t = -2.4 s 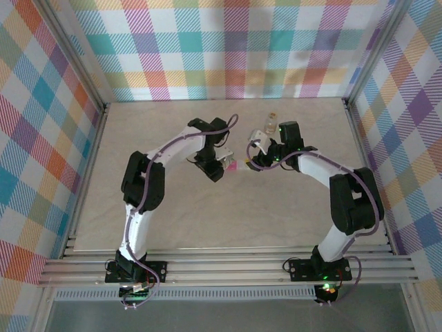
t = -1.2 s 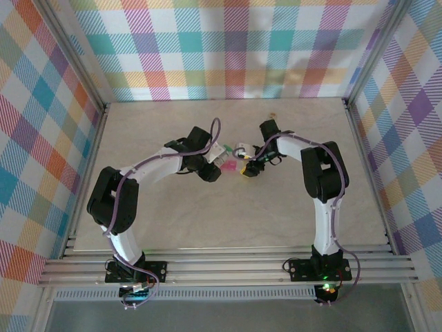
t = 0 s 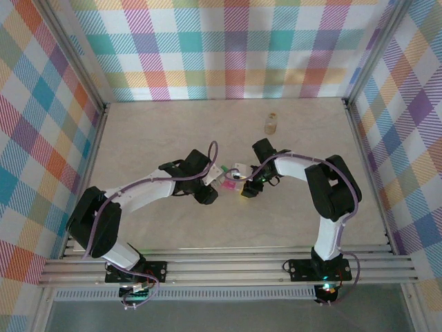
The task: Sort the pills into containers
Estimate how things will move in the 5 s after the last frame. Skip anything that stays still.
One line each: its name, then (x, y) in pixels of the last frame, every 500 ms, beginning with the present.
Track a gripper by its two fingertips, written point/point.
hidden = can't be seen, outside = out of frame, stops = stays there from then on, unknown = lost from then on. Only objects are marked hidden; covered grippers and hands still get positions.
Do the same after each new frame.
white pill bottle with green cap: (218, 176) (217, 178) (216, 180) (215, 180) (212, 181) (210, 180) (211, 176) (212, 173) (207, 162) (204, 155) (204, 155)
robot's left gripper: (206, 189)/(213, 197) (205, 192)/(212, 200) (204, 190)/(212, 198) (201, 188)/(208, 197) (200, 183)/(207, 192) (200, 184)/(206, 193) (201, 190)/(207, 200) (204, 182)/(211, 192) (202, 157)/(212, 168) (207, 157)/(216, 168) (207, 157)/(215, 168)
robot's right gripper: (241, 193)/(242, 183) (239, 187)/(242, 174) (248, 175)/(261, 166) (252, 177)/(264, 169) (251, 177)/(263, 170) (251, 177)/(263, 170) (251, 178)/(263, 172) (248, 172)/(260, 166) (234, 161)/(242, 150) (202, 160)/(210, 148) (199, 158)/(204, 151)

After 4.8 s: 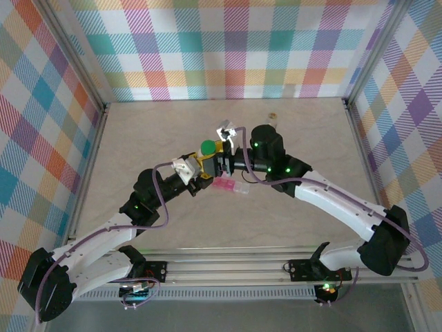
white pill bottle with green cap: (204, 154) (205, 156) (207, 157) (210, 152) (212, 146) (206, 150) (206, 150) (205, 150) (205, 149) (204, 149) (202, 161)
robot's left gripper: (207, 157)/(216, 168) (205, 158)/(214, 170) (205, 159)/(214, 171) (198, 150)/(212, 169) (201, 149)/(216, 167) (203, 149)/(217, 165) (204, 146)/(216, 160) (206, 146)/(216, 157) (206, 147)/(216, 159) (203, 146)/(214, 157) (198, 160)/(208, 171)
robot's right gripper: (199, 159)/(206, 150) (200, 159)/(205, 153) (202, 159)/(207, 153) (211, 148)/(218, 144) (208, 144)/(213, 140) (201, 148)/(206, 145) (200, 149)/(205, 146) (199, 149)/(204, 146) (201, 150)/(210, 144) (211, 150)/(224, 140) (234, 163)/(253, 148)

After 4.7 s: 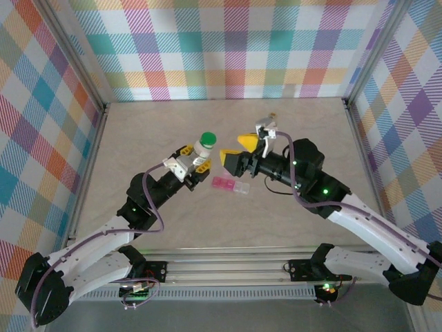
white pill bottle with green cap: (200, 151) (203, 167) (211, 176) (214, 180) (215, 178) (215, 177) (217, 177) (219, 178) stops
robot's left gripper: (200, 148)/(210, 159) (200, 167)/(209, 177) (204, 179)/(213, 188) (206, 185)/(214, 194) (207, 183)/(216, 190) (205, 183)/(214, 190) (203, 187)/(213, 193) (206, 186)/(215, 193) stops
robot's right gripper: (221, 151)/(237, 139) (234, 174)/(254, 160) (240, 178)/(260, 165) (245, 176)/(266, 164) (248, 178)/(268, 166) stops

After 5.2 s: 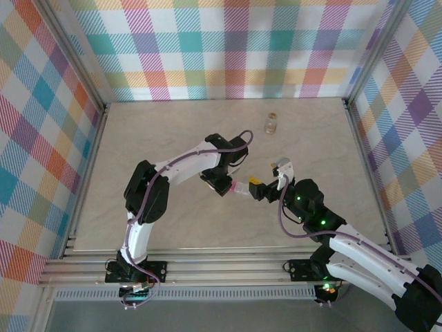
white pill bottle with green cap: (220, 180) (218, 180) (218, 181) (219, 181) (219, 181) (218, 181) (216, 180) (212, 177) (212, 169) (213, 161) (215, 152)
robot's left gripper: (210, 184)/(219, 193) (209, 185)/(218, 193) (209, 186)/(218, 194) (208, 186)/(217, 194) (207, 187)/(217, 194) (207, 188)/(216, 195) (205, 187)/(215, 193) (206, 181)/(215, 188) (206, 174)/(215, 182) (209, 164)/(218, 173) (211, 154)/(221, 164)
robot's right gripper: (251, 177)/(271, 165) (251, 177)/(271, 165) (249, 178)/(269, 167) (248, 180)/(267, 168) (245, 181)/(264, 170) (243, 183)/(261, 172) (239, 184)/(257, 172) (234, 176)/(251, 165) (225, 166)/(241, 158) (215, 156)/(228, 153) (209, 152)/(221, 151)

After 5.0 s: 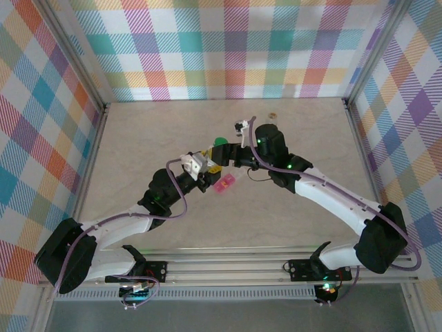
white pill bottle with green cap: (215, 152) (217, 150) (218, 149) (237, 145) hidden hidden hidden hidden hidden (234, 128) (234, 127)
robot's left gripper: (211, 154)/(221, 164) (214, 151)/(223, 160) (212, 145)/(231, 165) (188, 145)/(213, 159) (151, 152)/(176, 146) (153, 159)/(177, 152) (154, 159)/(178, 152) (155, 159)/(179, 153) (156, 160)/(179, 153) (168, 144)/(191, 138) (200, 125)/(217, 120)
robot's right gripper: (209, 152)/(221, 151) (209, 152)/(214, 151) (212, 150)/(219, 148) (237, 144)/(246, 140) (241, 145)/(249, 142) (239, 139)/(247, 137) (235, 135)/(244, 134) (230, 124)/(240, 124) (227, 126)/(242, 125) (229, 124)/(247, 123) (241, 105)/(253, 105)

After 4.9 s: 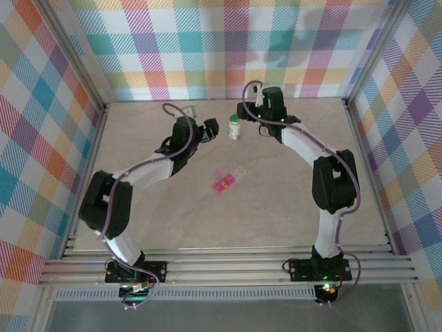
robot's left gripper: (194, 127)/(212, 122) (210, 125)/(223, 119) (214, 128)/(226, 121) (218, 127)/(229, 121) (220, 135)/(229, 130) (219, 120)/(228, 115) (226, 123)/(234, 117) (228, 125)/(234, 120) (229, 126)/(234, 122) (229, 125)/(234, 122) (232, 124)/(237, 120)
robot's right gripper: (239, 107)/(254, 107) (235, 113)/(244, 114) (236, 115)/(243, 115) (237, 118)/(243, 119) (237, 119)/(242, 119) (237, 119)/(241, 120) (237, 120)/(241, 121) (238, 121)/(241, 122) (239, 121)/(241, 123) (240, 121)/(242, 123) (243, 118)/(247, 121)

